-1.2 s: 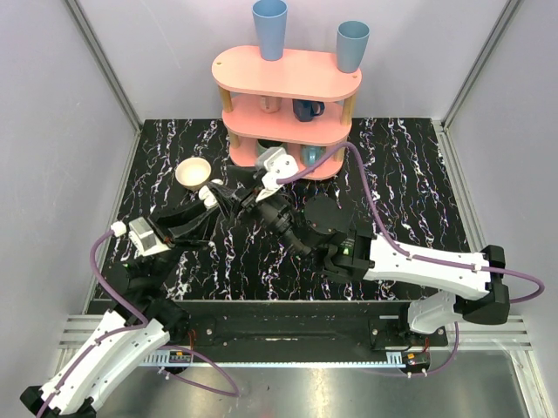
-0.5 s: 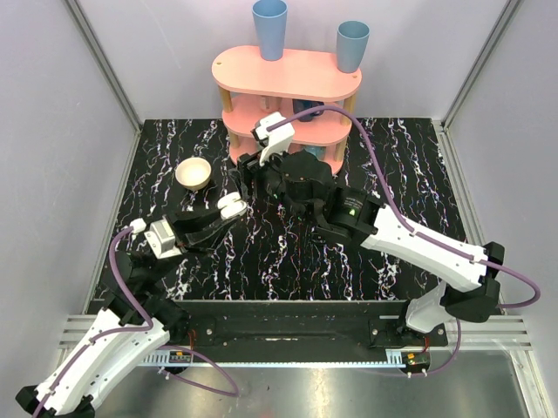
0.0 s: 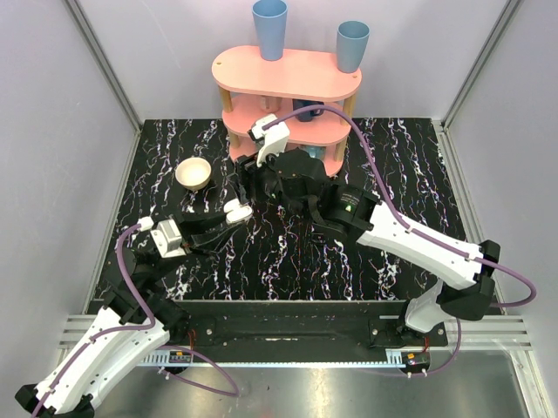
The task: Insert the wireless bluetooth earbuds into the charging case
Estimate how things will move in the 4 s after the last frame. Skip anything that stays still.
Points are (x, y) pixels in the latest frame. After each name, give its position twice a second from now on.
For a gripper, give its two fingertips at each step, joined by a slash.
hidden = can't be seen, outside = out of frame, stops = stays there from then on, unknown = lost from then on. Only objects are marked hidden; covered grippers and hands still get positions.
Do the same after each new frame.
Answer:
white charging case: (238, 211) (239, 213) (241, 208) (267, 225) (280, 231) (289, 233) (292, 236) stops
left gripper: (230, 213)/(244, 221) (231, 214)/(245, 221) (233, 208)/(245, 216) (264, 224)/(269, 230) (278, 229)/(281, 235) (288, 230)/(289, 237) (290, 232)/(291, 239) (290, 234)/(288, 244) (289, 233)/(283, 246)
right gripper: (239, 199)/(245, 204) (241, 203)/(248, 211) (261, 196)/(268, 203) (310, 213)/(311, 221) (316, 220)/(317, 228) (318, 223)/(319, 232) stops

